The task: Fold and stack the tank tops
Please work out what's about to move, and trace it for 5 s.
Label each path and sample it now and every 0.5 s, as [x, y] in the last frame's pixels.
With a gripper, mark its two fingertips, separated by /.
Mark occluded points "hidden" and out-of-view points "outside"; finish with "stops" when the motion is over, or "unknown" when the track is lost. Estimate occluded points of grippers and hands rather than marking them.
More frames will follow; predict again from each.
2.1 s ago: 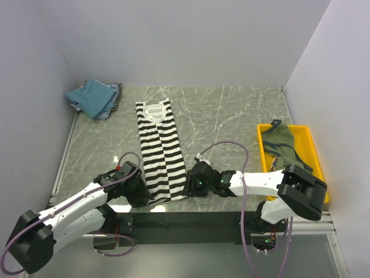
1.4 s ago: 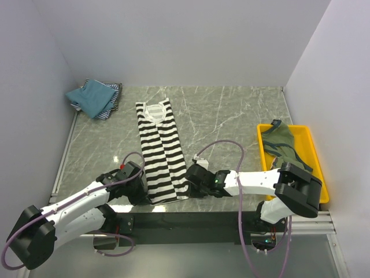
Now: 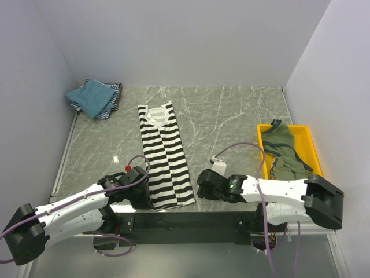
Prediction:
black-and-white striped tank top: [165, 158] [165, 158] [164, 158] [164, 158] [164, 158] [164, 158] [165, 160] [166, 157] [165, 145] [164, 138] [161, 132]
robot's left gripper: [153, 206]/[153, 206] [152, 207]/[152, 207] [151, 207]/[151, 207] [151, 207]/[151, 207] [151, 208]/[151, 208] [151, 208]/[151, 208] [152, 209]/[152, 209] [159, 195]/[159, 195] [149, 155]/[149, 155] [149, 138]/[149, 138] [146, 132]/[146, 132]
robot's right gripper: [198, 193]/[206, 194] [195, 196]/[200, 196] [194, 195]/[196, 195] [190, 201]/[191, 201] [190, 200]/[196, 200] [188, 203]/[194, 203] [195, 205]/[195, 205] [192, 194]/[192, 194] [184, 149]/[184, 149] [182, 132]/[182, 132] [175, 127]/[175, 127]

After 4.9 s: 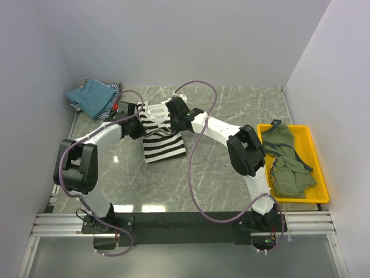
black-and-white striped tank top: [161, 133] [161, 130] [160, 129] [160, 129] [160, 129] [160, 132] [161, 139] [162, 146] [163, 151] stops
robot's left gripper: [146, 133]/[146, 133] [144, 131]/[145, 131] [137, 119]/[141, 115] [153, 131]/[153, 131] [148, 123]/[148, 123] [141, 120]/[144, 116] [130, 131]/[133, 126] [142, 165]/[143, 163] [146, 170]/[147, 169] stops
robot's right gripper: [175, 128]/[175, 128] [173, 125]/[176, 125] [170, 110]/[177, 110] [169, 126]/[172, 125] [172, 146]/[176, 146] [172, 153]/[176, 153] [149, 171]/[153, 171] [147, 141]/[152, 140] [147, 145]/[153, 142] [148, 142]/[151, 141] [150, 138]/[153, 137]

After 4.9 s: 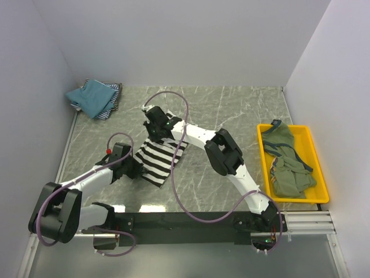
black-and-white striped tank top: [164, 150] [162, 152] [161, 151] [161, 150] [161, 149] [163, 148] [164, 147] [162, 149] [154, 158] [147, 166] [155, 161]
robot's left gripper: [147, 171]/[148, 170] [142, 160]/[144, 158] [134, 164]/[136, 160] [127, 165]/[130, 161] [120, 159]/[125, 152] [121, 168]/[126, 160] [124, 162]/[127, 158] [125, 159]/[125, 159] [108, 158]/[108, 158] [117, 128]/[117, 128] [151, 125]/[151, 125]
robot's right gripper: [151, 139]/[152, 138] [156, 133]/[162, 130] [170, 146]/[174, 144] [175, 153]/[179, 151] [178, 149]/[183, 148] [150, 182]/[156, 176] [149, 186]/[154, 179] [151, 182]/[151, 182] [124, 186]/[124, 186] [128, 170]/[128, 170] [152, 167]/[152, 167]

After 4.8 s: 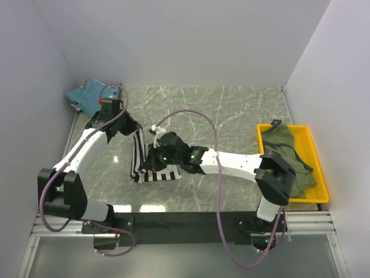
black-and-white striped tank top: [153, 162] [159, 158] [166, 159] [170, 163] [172, 166] [172, 166] [172, 166] [171, 166] [173, 167] [165, 148] [144, 118]
robot's left gripper: [140, 126]/[140, 126] [168, 126]/[168, 126] [181, 134]/[181, 134] [187, 129]/[192, 127] [149, 128]/[150, 127] [146, 158]/[152, 153] [149, 165]/[155, 158] [153, 165]/[160, 159] [160, 164]/[162, 163] [157, 149]/[157, 149] [125, 108]/[125, 108]
robot's right gripper: [143, 168]/[143, 168] [166, 168]/[166, 168] [179, 174]/[179, 174] [188, 183]/[188, 183] [192, 172]/[197, 173] [154, 173]/[159, 171] [160, 180]/[165, 179] [161, 180]/[165, 179] [162, 180]/[166, 180] [167, 171]/[174, 170] [172, 155]/[179, 154]

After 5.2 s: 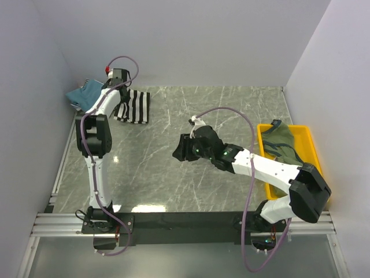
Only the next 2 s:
black-and-white striped tank top: [132, 106] [122, 99] [113, 86] [102, 89] [96, 95]
robot's left gripper: [121, 102]/[121, 102] [113, 97]/[113, 97] [107, 79]/[107, 79] [87, 81]/[87, 81] [74, 100]/[86, 88]
robot's right gripper: [173, 154]/[180, 153] [174, 157]/[181, 156] [174, 157]/[181, 156] [174, 160]/[181, 159] [174, 161]/[181, 160]

